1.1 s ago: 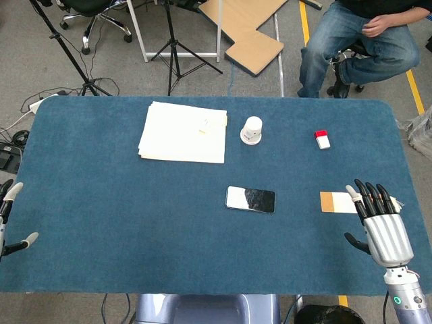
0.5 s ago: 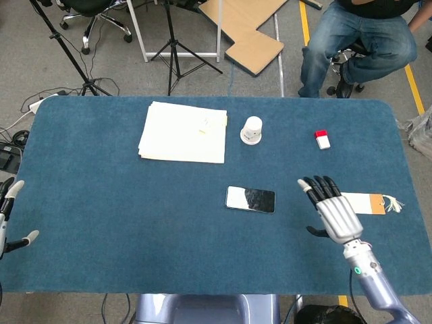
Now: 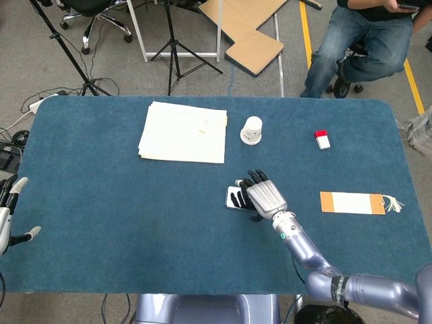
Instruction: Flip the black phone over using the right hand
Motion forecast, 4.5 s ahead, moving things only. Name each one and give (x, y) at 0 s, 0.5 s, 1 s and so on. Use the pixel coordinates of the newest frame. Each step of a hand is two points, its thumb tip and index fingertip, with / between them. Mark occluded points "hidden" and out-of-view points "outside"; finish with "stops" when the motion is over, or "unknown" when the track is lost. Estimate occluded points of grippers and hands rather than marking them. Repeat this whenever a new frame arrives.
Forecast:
black smartphone with light blue back: (250, 200) (250, 200) (250, 200) (249, 199) (241, 197) (230, 188) (226, 194) (225, 203) (236, 204) (234, 209)
left robot hand: (39, 228)/(26, 179) (40, 227)/(27, 178) (41, 227)/(28, 178) (40, 227)/(28, 178) (40, 227)/(27, 178) (41, 228)/(28, 179) (42, 229)/(29, 180) (43, 229)/(30, 180) (44, 231)/(33, 182) (47, 232)/(36, 183)
right robot hand: (252, 219)/(237, 182) (242, 216)/(230, 183) (244, 212)/(233, 181) (244, 211)/(234, 182) (238, 210)/(229, 179) (224, 201)/(222, 169) (224, 201)/(227, 173) (223, 207)/(228, 182) (242, 200)/(240, 177) (253, 190)/(252, 155)
human hand (person's left) on the right: outside outside outside outside (416, 45)/(417, 52) (362, 33)/(358, 41) (359, 35)/(354, 43) stops
human hand (person's right) on the left: (396, 7)/(410, 11) outside outside (385, 3)/(375, 11) outside outside outside outside outside outside

